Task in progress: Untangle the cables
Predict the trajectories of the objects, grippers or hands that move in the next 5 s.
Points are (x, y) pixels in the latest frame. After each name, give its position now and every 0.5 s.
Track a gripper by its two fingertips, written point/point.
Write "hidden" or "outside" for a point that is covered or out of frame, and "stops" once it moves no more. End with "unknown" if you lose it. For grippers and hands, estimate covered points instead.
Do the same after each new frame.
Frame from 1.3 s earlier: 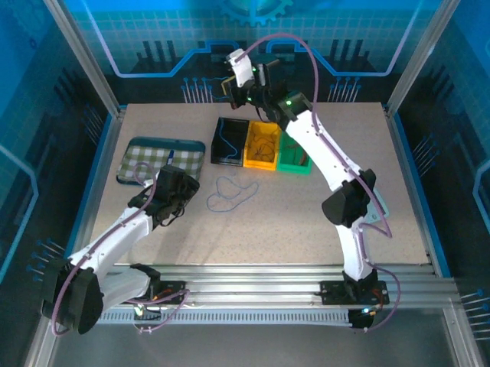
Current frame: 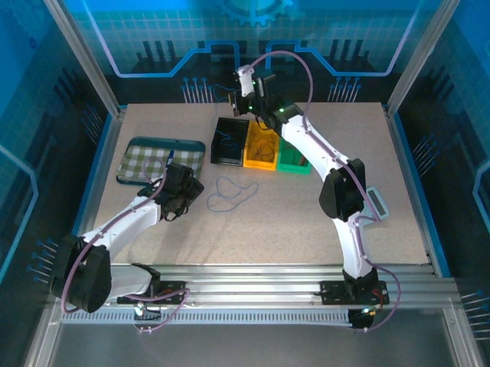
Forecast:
thin blue cable: (223, 128) (224, 136) (226, 143) stops
thin blue cable: (230, 194) (230, 194) (230, 194) (230, 194) (230, 194) (230, 194) (230, 194) (230, 194) (230, 194) (232, 188) (237, 180)
robot's left gripper: (183, 204)/(196, 189) (183, 200)/(197, 186) (184, 201)/(198, 186) (184, 200)/(198, 186) (184, 200)/(198, 186) (185, 202)/(200, 188) (184, 202)/(198, 187) (180, 206)/(193, 190) (172, 206)/(185, 189) (165, 208)/(179, 189) (165, 208)/(177, 191)
robot's right gripper: (231, 96)/(232, 96) (236, 128)/(236, 128) (236, 151)/(236, 151) (228, 132)/(229, 132) (232, 139)/(248, 138) (231, 152)/(247, 147) (222, 217)/(231, 203) (218, 221)/(224, 207) (220, 212)/(228, 195) (226, 197)/(236, 180) (236, 186)/(241, 180)

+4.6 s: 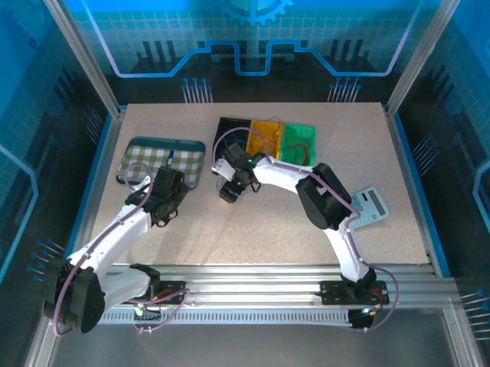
thin blue cable: (233, 187) (238, 179) (237, 159) (233, 136) (233, 132) (233, 140) stops
robot's left gripper: (165, 208)/(178, 189) (165, 208)/(177, 191) (167, 209)/(179, 192) (168, 210)/(180, 193) (168, 210)/(181, 193) (169, 211)/(181, 194) (170, 211)/(183, 195) (171, 210)/(184, 194) (191, 191)/(208, 179) (183, 184)/(208, 173) (147, 178)/(173, 167)
robot's right gripper: (227, 196)/(238, 179) (237, 185)/(240, 182) (229, 178)/(229, 177) (222, 108)/(222, 108) (221, 102)/(221, 102) (226, 112)/(226, 112) (223, 137)/(224, 137) (222, 134)/(232, 134) (240, 124)/(252, 123) (309, 163)/(338, 161) (322, 179)/(349, 177)

